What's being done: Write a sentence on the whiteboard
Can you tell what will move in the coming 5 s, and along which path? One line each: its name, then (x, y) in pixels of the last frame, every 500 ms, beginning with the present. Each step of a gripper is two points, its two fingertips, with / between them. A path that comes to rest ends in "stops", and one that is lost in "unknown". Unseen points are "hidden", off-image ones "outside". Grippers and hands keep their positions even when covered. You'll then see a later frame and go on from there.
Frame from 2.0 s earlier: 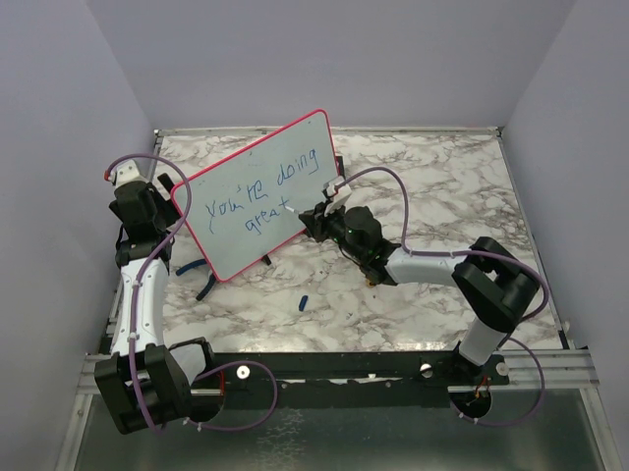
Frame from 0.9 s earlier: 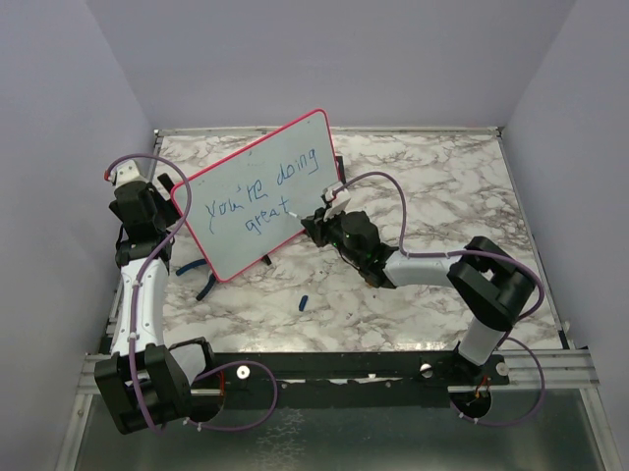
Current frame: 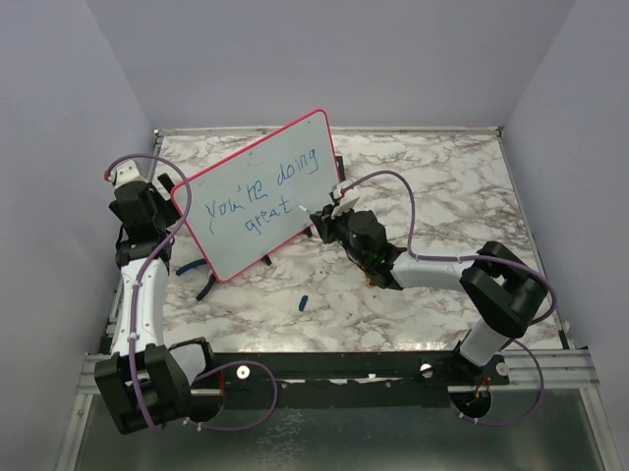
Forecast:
white marker pen: (316, 217) (317, 218) (318, 220) (322, 223) (340, 221) (360, 220) (383, 223) (403, 231) (404, 236) stops
robot's left gripper: (150, 212)/(181, 196) (150, 212)/(181, 196) (150, 212)/(181, 196) (146, 216)/(178, 198) (125, 229)/(158, 207) (80, 233)/(113, 205) (163, 137)/(207, 130) (305, 241)/(334, 252) (290, 305)/(319, 310) (302, 307)/(330, 310) (318, 303)/(345, 304)
robot's right gripper: (312, 214)/(314, 213) (310, 215)/(313, 214) (308, 213)/(311, 212) (321, 219)/(323, 218) (338, 217)/(341, 216) (358, 214)/(361, 213) (370, 220)/(373, 219) (396, 223)/(399, 223) (397, 231)/(399, 231) stops

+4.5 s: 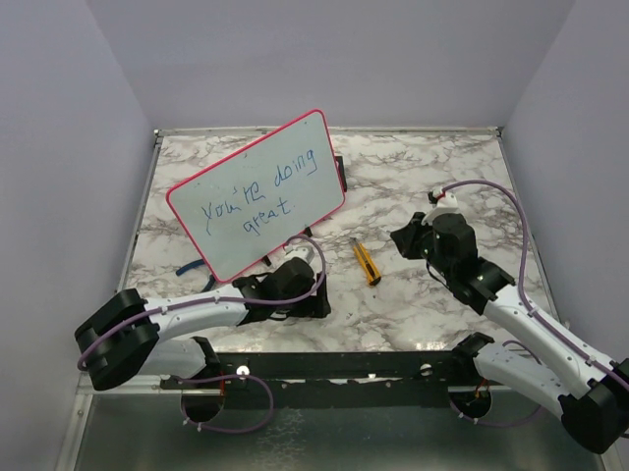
robot's left gripper: (302, 307)/(330, 310) (317, 303)/(344, 305) (324, 297)/(349, 301) (337, 276)/(355, 289) (325, 281)/(342, 293) (309, 286)/(327, 295) (297, 296)/(315, 305) (313, 301)/(326, 314) (317, 307)/(326, 317) (319, 311)/(323, 315) (323, 297)/(324, 298)
robot's right gripper: (395, 232)/(397, 232) (396, 234)/(399, 234) (402, 232)/(405, 232) (406, 230)/(409, 230) (407, 231)/(410, 232) (406, 232)/(409, 232) (404, 234)/(406, 234) (404, 233)/(406, 233) (404, 234)/(407, 234) (404, 235)/(407, 235) (393, 246)/(395, 246)

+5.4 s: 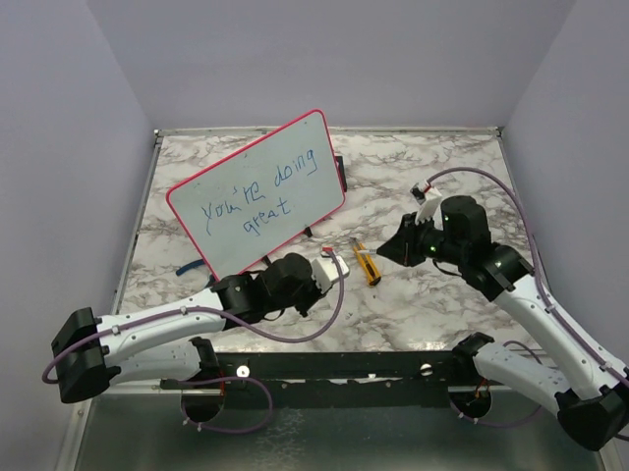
white marker pen: (381, 252) (371, 280) (364, 293) (362, 295) (361, 295) (359, 297) (357, 300) (355, 303) (354, 307) (348, 310) (354, 287)
blue marker cap: hidden hidden (333, 307) (333, 307) (334, 308) (334, 309) (333, 311) (332, 315) (330, 319) hidden (335, 277)
robot's left gripper: (324, 292)/(325, 294) (330, 306)/(331, 308) (332, 310)/(332, 312) (332, 311)/(333, 313) (332, 311)/(333, 313) (334, 311)/(334, 313) (333, 313)/(333, 315) (332, 316)/(333, 318) (330, 319)/(331, 321) (324, 326)/(325, 327) (324, 302)/(333, 320)
robot's right gripper: (380, 249)/(382, 248) (370, 280)/(371, 279) (367, 288)/(368, 287) (366, 288)/(367, 287) (365, 289)/(366, 288) (362, 292)/(362, 292) (356, 296)/(357, 296) (352, 301)/(352, 301) (348, 307)/(349, 307) (340, 314)/(341, 313) (338, 297)/(339, 296)

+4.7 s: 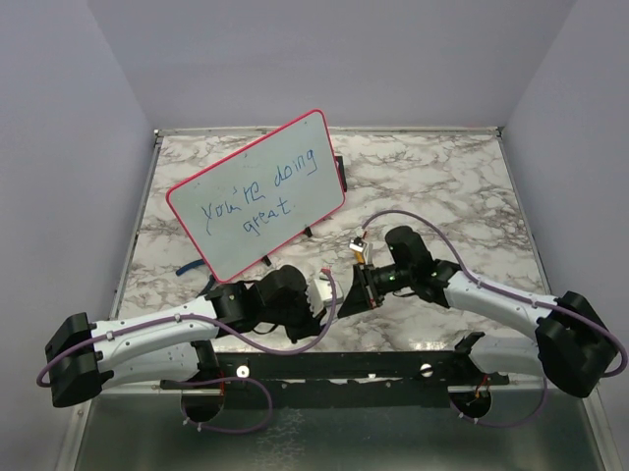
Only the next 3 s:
white marker pen: (346, 312) (359, 271) (353, 279) (333, 285) stops
blue marker cap: hidden (335, 277) (329, 285) (312, 292) stops
robot's left gripper: (322, 328)/(323, 329) (323, 277)/(341, 308) (292, 236)/(323, 255) (275, 218)/(308, 228) (273, 217)/(306, 225) (255, 203)/(291, 208) (187, 172)/(229, 163)
robot's right gripper: (338, 316)/(338, 315) (353, 270)/(355, 269) (348, 276)/(349, 276) (328, 281)/(332, 281) (328, 270)/(348, 266) (369, 227)/(400, 228) (433, 190)/(472, 196)

